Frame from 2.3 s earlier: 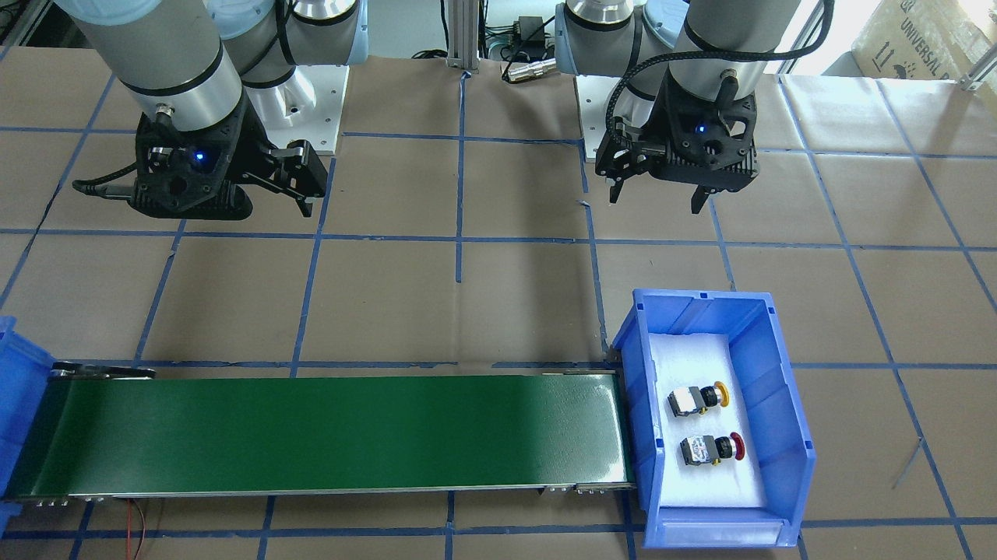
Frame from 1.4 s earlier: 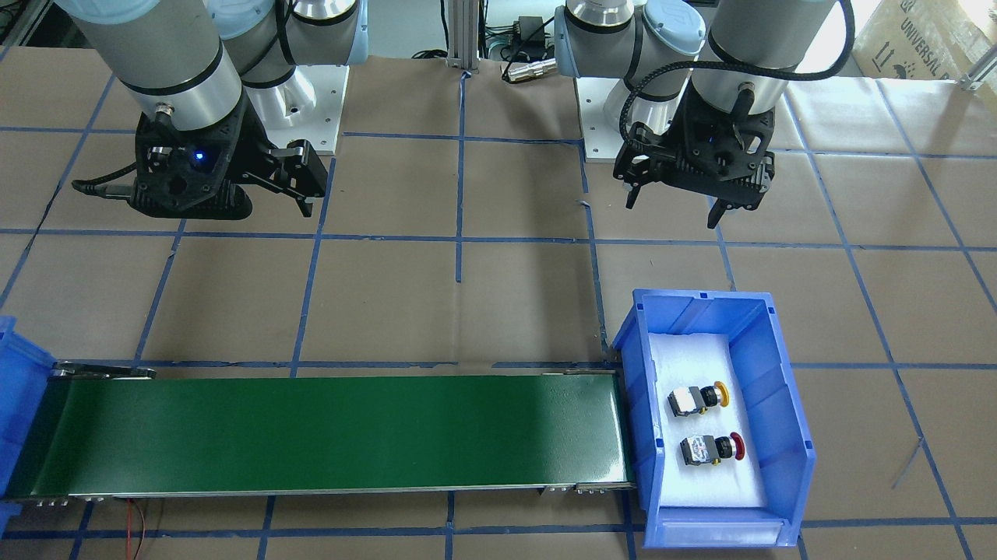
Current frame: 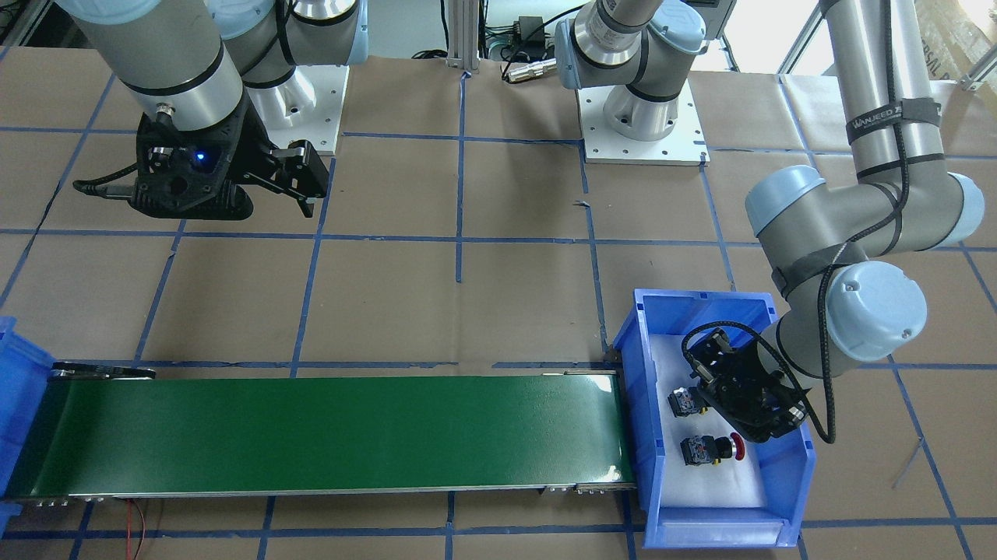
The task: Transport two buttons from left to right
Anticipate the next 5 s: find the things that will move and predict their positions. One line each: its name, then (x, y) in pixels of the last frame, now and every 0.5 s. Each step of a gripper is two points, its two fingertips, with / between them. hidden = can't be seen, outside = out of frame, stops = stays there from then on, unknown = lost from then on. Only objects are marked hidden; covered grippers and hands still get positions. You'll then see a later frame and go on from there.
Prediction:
yellow-capped push button: (699, 400) (699, 400) (699, 400) (699, 400) (699, 400) (699, 400) (698, 397) (698, 397) (718, 417) (737, 436) hidden
robot's left gripper: (740, 419)/(694, 374) (727, 423)/(687, 379) (711, 420)/(682, 386) (707, 416)/(685, 390) (709, 415)/(685, 388) (710, 413)/(684, 383) (706, 410)/(680, 379) (705, 408)/(680, 379) (715, 412)/(698, 396) (759, 445)/(734, 434) (682, 475)/(655, 472)

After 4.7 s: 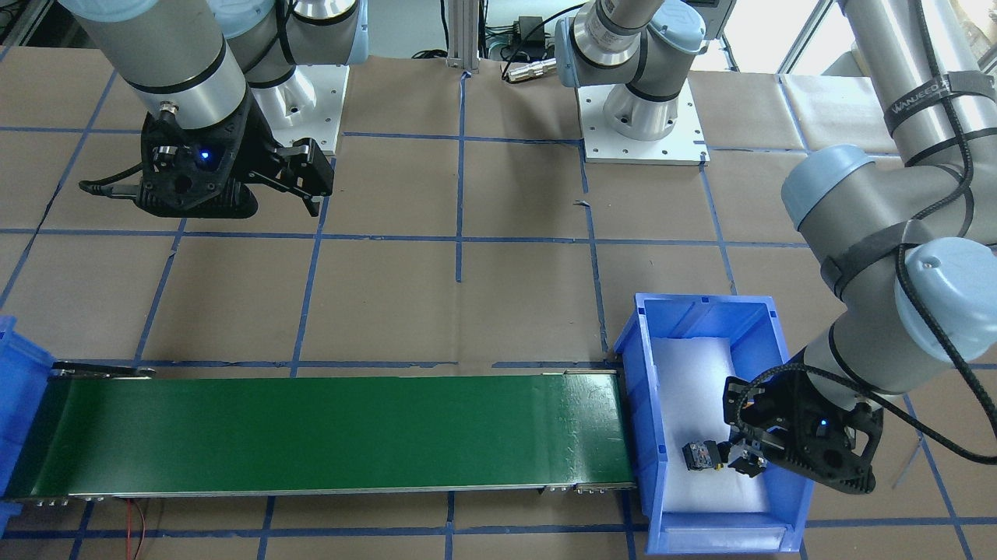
yellow-capped push button: (745, 443) hidden hidden hidden hidden (530, 423) (520, 424) (510, 425) (499, 425) (490, 425) (480, 425)
robot's left gripper: (747, 457)/(721, 449) (642, 478)/(616, 478) (573, 450)/(549, 451) (555, 427)/(532, 427) (568, 423)/(528, 424) (662, 432)/(591, 431) (779, 454)/(706, 422) (760, 461)/(716, 402) (730, 471)/(703, 410) (722, 477)/(697, 418) (712, 473)/(693, 428)

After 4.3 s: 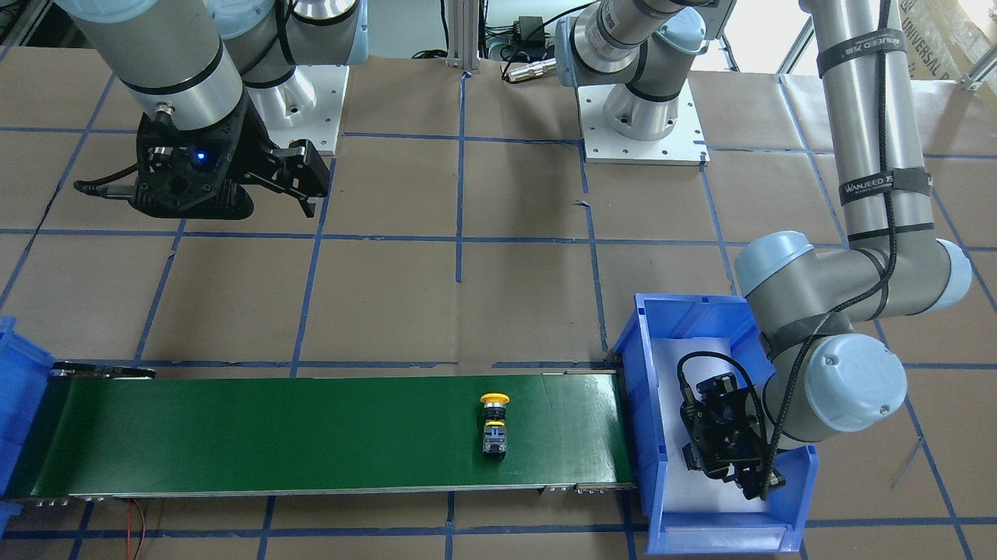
yellow-capped push button: (494, 425) (484, 425) (475, 425) (465, 425) (457, 426) (448, 426) (438, 426) (428, 426) (418, 427) (407, 427) (396, 428)
red-capped push button: (715, 454) (720, 450) (724, 445) (718, 441) (680, 437) (643, 434) hidden hidden hidden hidden (534, 418)
robot's left gripper: (727, 475)/(700, 414) (715, 478)/(692, 422) (711, 463)/(698, 436) (741, 453)/(715, 433) (716, 444)/(684, 438) (629, 435)/(597, 436) (588, 426)/(559, 425) (585, 427)/(553, 427) (614, 421)/(550, 422) (675, 362)/(605, 368) (694, 285)/(620, 290)
robot's right gripper: (310, 211)/(230, 210) (310, 211)/(230, 211) (311, 215)/(231, 214) (311, 216)/(231, 215) (310, 216)/(230, 215) (311, 217)/(231, 216) (311, 217)/(231, 216) (311, 216)/(232, 215) (312, 216)/(233, 215) (297, 221)/(218, 218) (291, 222)/(213, 219)

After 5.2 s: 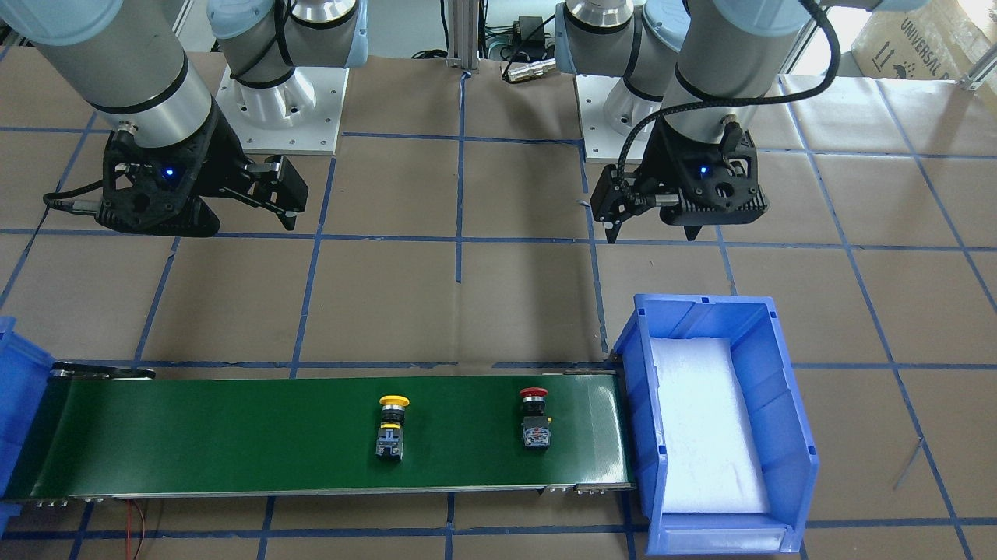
yellow-capped push button: (391, 428) (381, 428) (372, 428) (362, 428) (352, 428) (344, 428) (336, 428) (325, 429) (315, 429) (305, 430) (295, 431)
red-capped push button: (534, 418) (525, 418) (517, 418) (507, 418) (497, 418) (489, 419) (482, 420) (472, 420) (461, 420) (452, 420) (443, 420)
robot's left gripper: (685, 241)/(612, 243) (684, 208)/(612, 207) (700, 196)/(629, 197) (711, 198)/(641, 200) (712, 203)/(642, 205) (709, 199)/(639, 201) (712, 204)/(642, 206) (709, 206)/(640, 209) (708, 214)/(639, 217) (709, 218)/(640, 221) (708, 222)/(640, 225)
robot's right gripper: (291, 223)/(212, 220) (291, 223)/(212, 220) (290, 223)/(212, 220) (291, 233)/(212, 230) (291, 289)/(214, 286) (297, 367)/(221, 363) (303, 405)/(229, 401) (310, 411)/(238, 407) (314, 413)/(244, 409) (318, 417)/(249, 413) (317, 418)/(254, 415)

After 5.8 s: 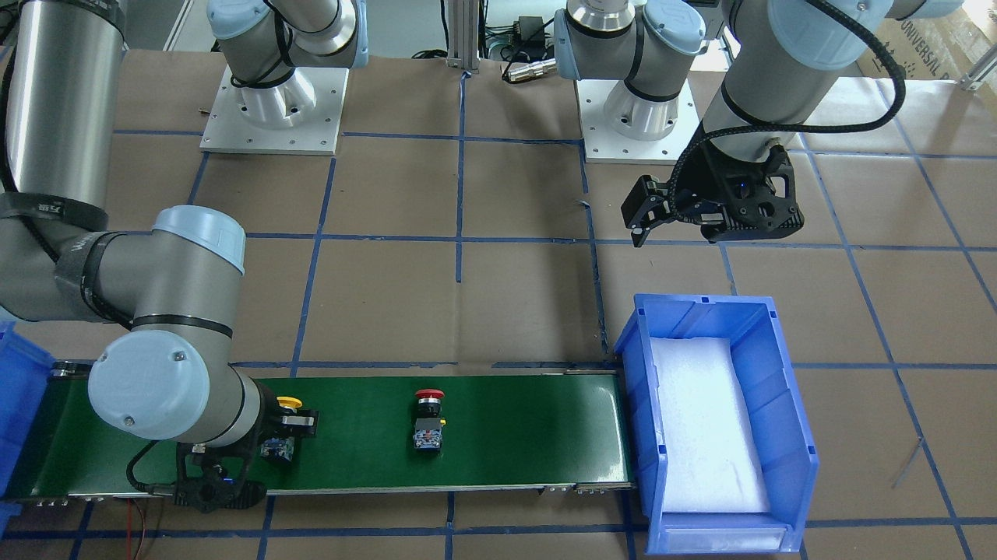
yellow-capped push button: (282, 429) (255, 431) (184, 420) (32, 384) hidden hidden hidden hidden hidden hidden hidden
red-capped push button: (428, 420) (420, 421) (410, 422) (399, 422) (390, 422) (380, 422) (372, 422) (365, 423) (352, 423) (341, 423) (331, 423)
robot's right gripper: (306, 430)/(266, 428) (289, 436)/(265, 435) (225, 424)/(198, 422) (55, 389)/(23, 389) outside outside outside outside outside outside outside

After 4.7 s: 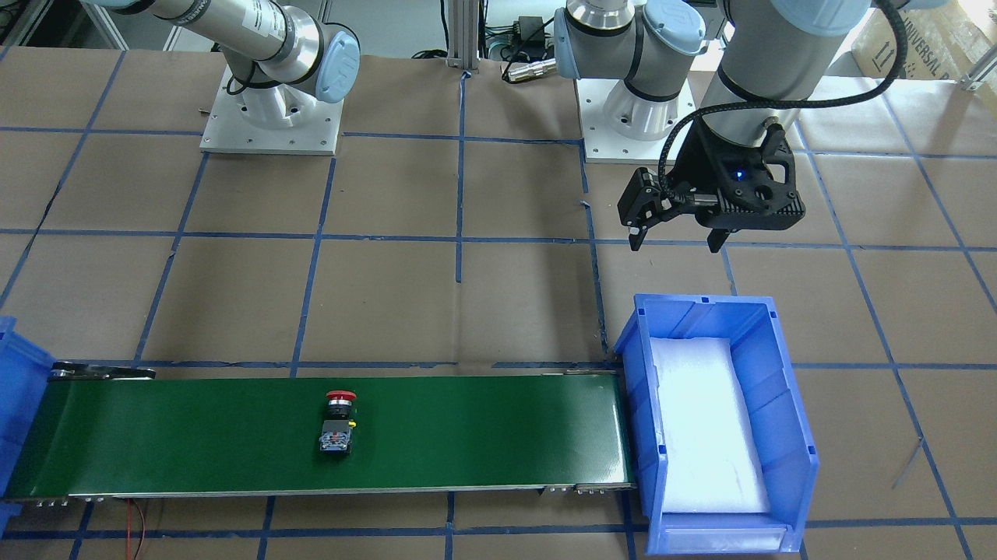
red-capped push button: (336, 423) (327, 423) (318, 423) (309, 423) (301, 423) (292, 423) hidden hidden hidden hidden hidden
robot's left gripper: (706, 248)/(635, 246) (707, 247)/(635, 245) (707, 247)/(635, 245) (708, 244)/(637, 242) (707, 239)/(637, 240) (702, 228)/(632, 228) stops
robot's right gripper: outside (20, 396)/outside (180, 408)/(97, 420) (284, 439)/(207, 446) (313, 448)/(245, 452) (314, 442)/(252, 445) (290, 448)/(259, 450) (180, 443)/(143, 447) outside outside outside

